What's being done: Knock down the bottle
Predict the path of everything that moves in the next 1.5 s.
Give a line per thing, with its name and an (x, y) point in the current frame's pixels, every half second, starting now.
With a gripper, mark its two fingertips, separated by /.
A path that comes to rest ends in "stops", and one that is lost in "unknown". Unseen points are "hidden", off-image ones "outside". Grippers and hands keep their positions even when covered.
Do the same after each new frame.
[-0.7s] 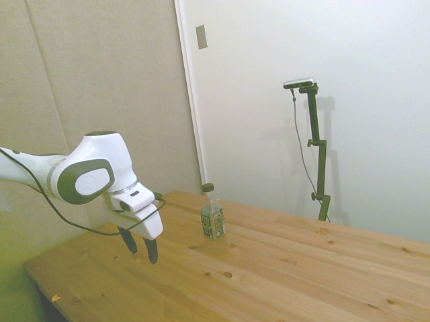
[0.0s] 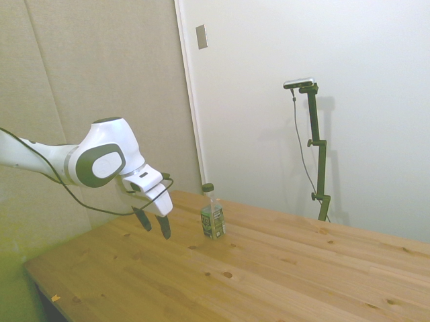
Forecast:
gripper: (167, 234)/(151, 226) (184, 215)/(173, 210) (192, 201)/(189, 199) (202, 195)/(202, 195)

